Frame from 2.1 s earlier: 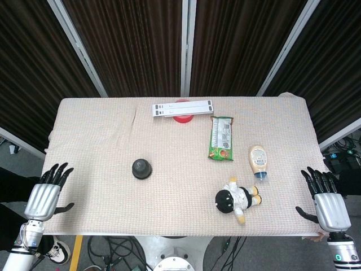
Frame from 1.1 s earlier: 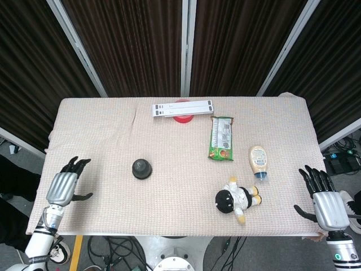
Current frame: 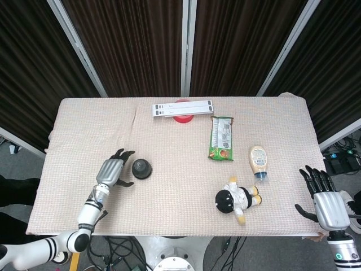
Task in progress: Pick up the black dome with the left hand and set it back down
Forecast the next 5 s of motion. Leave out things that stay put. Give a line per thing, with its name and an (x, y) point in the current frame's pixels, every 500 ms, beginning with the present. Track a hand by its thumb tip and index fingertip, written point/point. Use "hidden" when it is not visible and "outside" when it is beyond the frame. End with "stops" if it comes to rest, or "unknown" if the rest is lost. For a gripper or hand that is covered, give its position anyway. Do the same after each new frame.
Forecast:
black dome lid: (142, 168) (142, 168) (142, 168) (142, 167) (142, 163) (139, 143) (141, 133) (149, 142) (146, 149) (152, 164) (152, 166)
black round base with dice: (142, 170) (142, 170) (142, 170) (142, 168) (142, 165) (140, 145) (142, 134) (150, 144) (146, 151) (153, 166) (153, 167)
left robot hand: (134, 183)/(135, 152) (141, 184)/(144, 153) (144, 183)/(147, 154) (144, 181)/(147, 153) (144, 176)/(147, 153) (143, 156)/(145, 133) (146, 146)/(147, 122) (152, 155)/(155, 131) (148, 163)/(152, 139) (153, 178)/(160, 154) (151, 179)/(160, 155)

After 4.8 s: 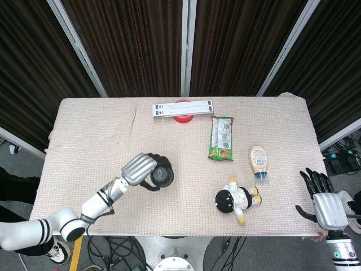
black dome lid: (161, 176) (137, 151) (144, 160) (150, 175) (139, 153) (135, 151) (161, 174) (137, 154) (145, 160) (151, 164) (152, 166)
black round base with dice: (162, 177) (138, 153) (145, 161) (152, 177) (140, 155) (136, 152) (162, 175) (137, 156) (146, 161) (152, 166) (152, 168)
left robot hand: (160, 189)/(170, 165) (138, 165)/(144, 141) (144, 173)/(152, 150) (150, 188)/(158, 165) (141, 166)/(145, 143) (138, 164)/(140, 141) (162, 188)/(169, 163) (138, 167)/(142, 144) (147, 172)/(151, 150) (153, 177)/(157, 154) (154, 179)/(158, 153)

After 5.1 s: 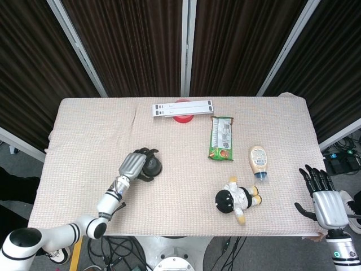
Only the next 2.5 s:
black dome lid: (152, 166) (151, 166) (153, 163) (139, 151) (131, 147) (131, 147)
left robot hand: (153, 179)/(158, 151) (149, 177)/(158, 148) (150, 173)/(159, 146) (140, 162)/(144, 135) (132, 161)/(134, 132) (112, 174)/(113, 143)

